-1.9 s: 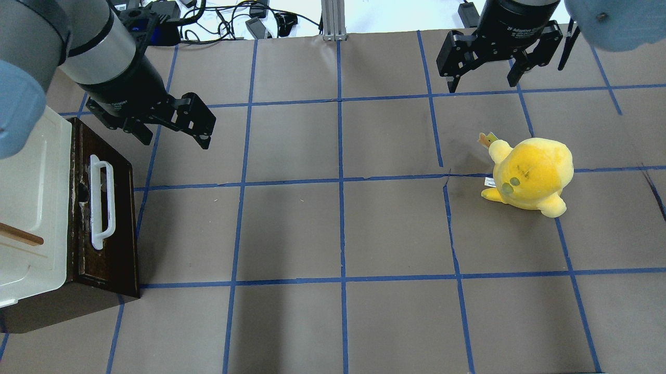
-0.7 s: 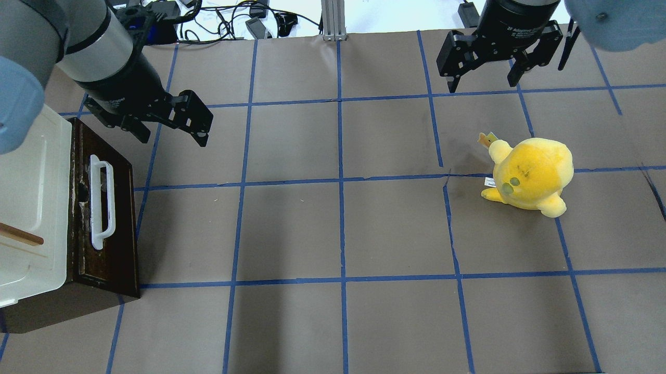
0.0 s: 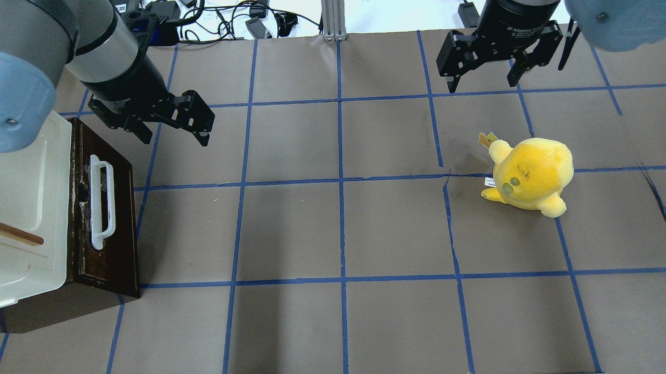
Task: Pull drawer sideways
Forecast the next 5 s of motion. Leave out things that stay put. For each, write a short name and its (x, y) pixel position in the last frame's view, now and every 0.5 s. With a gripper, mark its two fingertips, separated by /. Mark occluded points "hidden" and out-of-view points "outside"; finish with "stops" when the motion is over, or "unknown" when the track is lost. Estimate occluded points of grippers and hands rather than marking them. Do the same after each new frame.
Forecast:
robot's left gripper: (153, 140)/(205, 141) (159, 146)/(211, 145) (156, 152)/(207, 150) (157, 163)/(205, 162) (138, 166)/(185, 170) (128, 175)/(173, 176) (110, 181)/(154, 177) (109, 186)/(152, 181) (107, 188)/(148, 184) (102, 185)/(142, 185) (104, 186)/(140, 186)

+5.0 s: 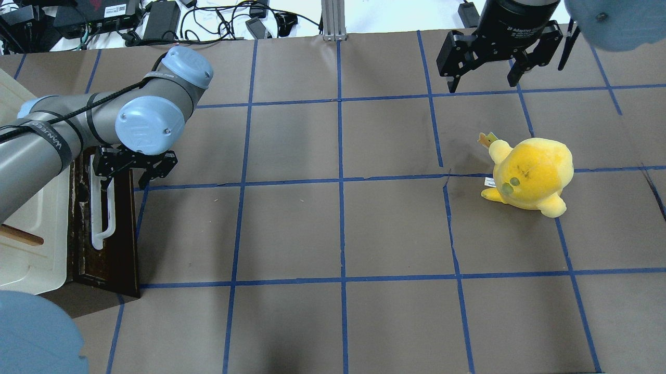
robot's left gripper: (104, 186)/(140, 186) (106, 192)/(137, 192) (105, 193)/(136, 193) (103, 193)/(135, 193) (101, 194)/(133, 194) (102, 195)/(130, 195) (103, 196)/(128, 196) (104, 196)/(125, 196) (103, 196)/(125, 196) (101, 197)/(121, 197) (99, 198)/(113, 197)

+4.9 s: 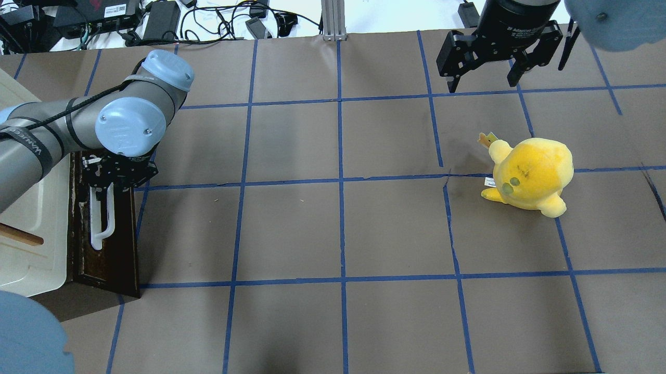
wooden drawer with white handle: (45, 218) (45, 218) (47, 217) (50, 217) (57, 215) (63, 214) (71, 212) (78, 210) (84, 208) (88, 208) (92, 207)
robot's left gripper: (99, 198)/(113, 198) (99, 196)/(112, 196) (105, 196)/(114, 196) (109, 194)/(118, 194) (115, 192)/(124, 192) (121, 189)/(130, 189) (129, 186)/(137, 186) (135, 185)/(143, 185) (142, 182)/(150, 182) (145, 180)/(153, 180) (150, 179)/(157, 179)

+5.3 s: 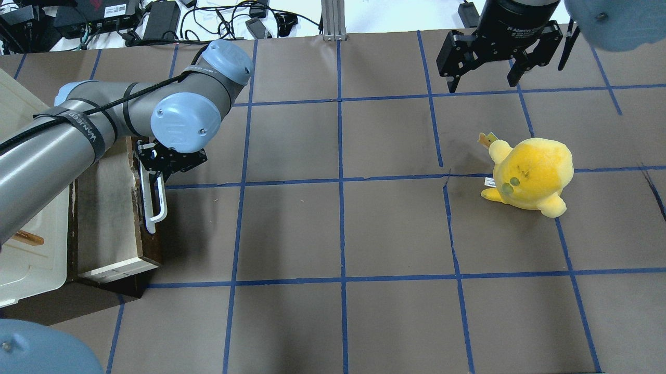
wooden drawer with white handle: (96, 206) (102, 204) (111, 202) (118, 201) (122, 200) stops
robot's left gripper: (153, 179)/(160, 179) (158, 175)/(166, 175) (166, 173)/(174, 173) (173, 169)/(181, 169) (177, 167)/(184, 167) (175, 166)/(189, 167) (180, 157)/(222, 155) (192, 149)/(238, 144) (170, 135)/(224, 132) (130, 123)/(186, 124) (115, 132)/(167, 134)

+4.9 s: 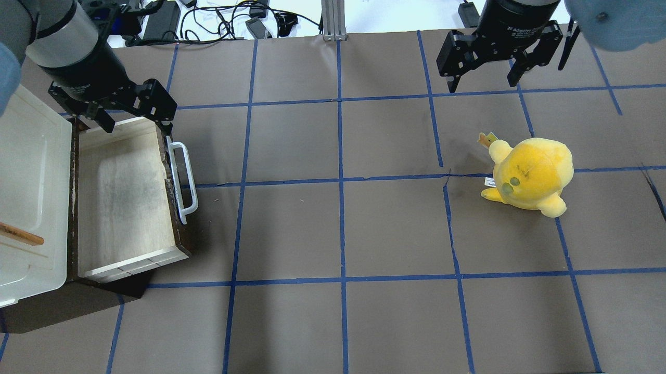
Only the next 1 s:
robot's left gripper: (116, 129)/(169, 131) (121, 135)/(173, 135) (129, 136)/(180, 134)

